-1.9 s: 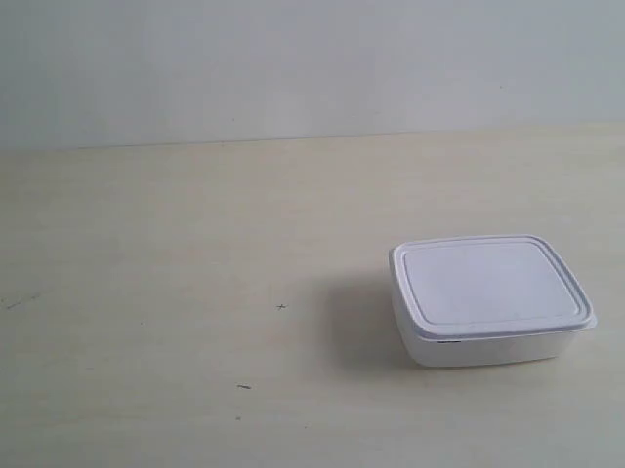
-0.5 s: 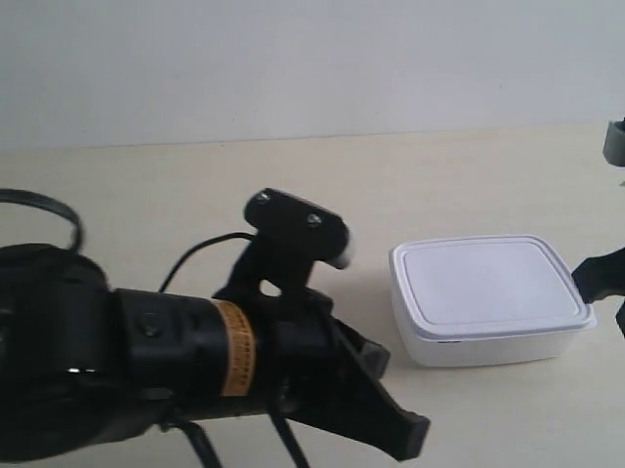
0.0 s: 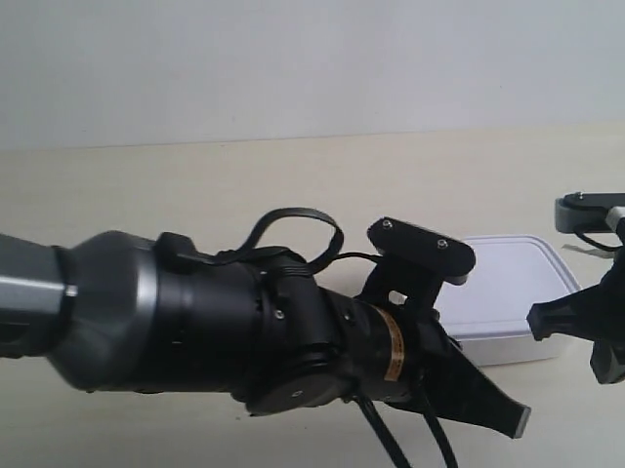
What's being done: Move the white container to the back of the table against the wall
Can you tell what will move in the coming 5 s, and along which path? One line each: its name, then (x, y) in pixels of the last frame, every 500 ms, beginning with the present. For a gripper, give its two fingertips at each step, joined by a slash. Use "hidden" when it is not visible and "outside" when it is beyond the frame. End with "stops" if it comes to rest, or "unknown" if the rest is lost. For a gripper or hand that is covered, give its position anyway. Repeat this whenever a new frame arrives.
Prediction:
white lidded container: (490, 300) (490, 300) (483, 289) (465, 259) (444, 220) (423, 184) (410, 166) (400, 153) (392, 143) (389, 138) (389, 138)
robot's left gripper: (459, 377)/(461, 378) (471, 378)/(473, 379) (455, 360)/(457, 360) (419, 319)/(421, 319) (424, 271)/(426, 271) (390, 225)/(391, 226) (384, 203)/(386, 203) (376, 194)/(378, 194) (367, 194)/(368, 194) stops
robot's right gripper: (598, 374)/(599, 374) (564, 387)/(565, 387) (538, 351)/(539, 351) (510, 312)/(510, 312) (480, 262)/(480, 262) (449, 224)/(449, 224) (434, 210)/(434, 210) (422, 186)/(423, 186) (415, 177)/(415, 177) (407, 170)/(408, 170) (393, 174)/(393, 174)

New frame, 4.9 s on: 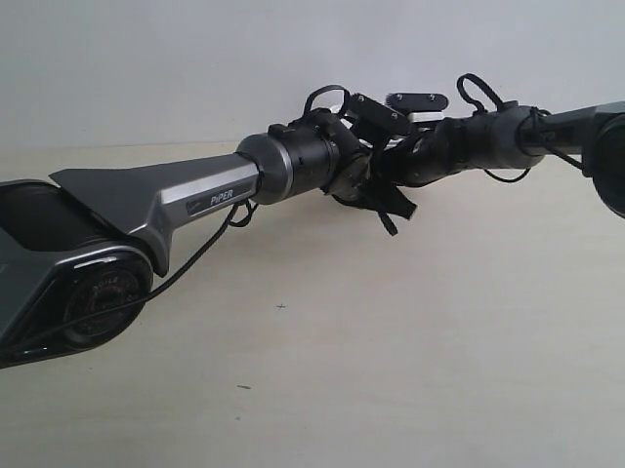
robot's left gripper: (366, 193)/(367, 194) (359, 195)/(360, 196) (370, 164)/(371, 165) (367, 90)/(369, 91) (1, 97)/(2, 98) outside outside outside outside outside outside
robot's right gripper: (393, 173)/(394, 173) (395, 172)/(395, 172) (422, 144)/(423, 144) (536, 47)/(537, 47) outside stops

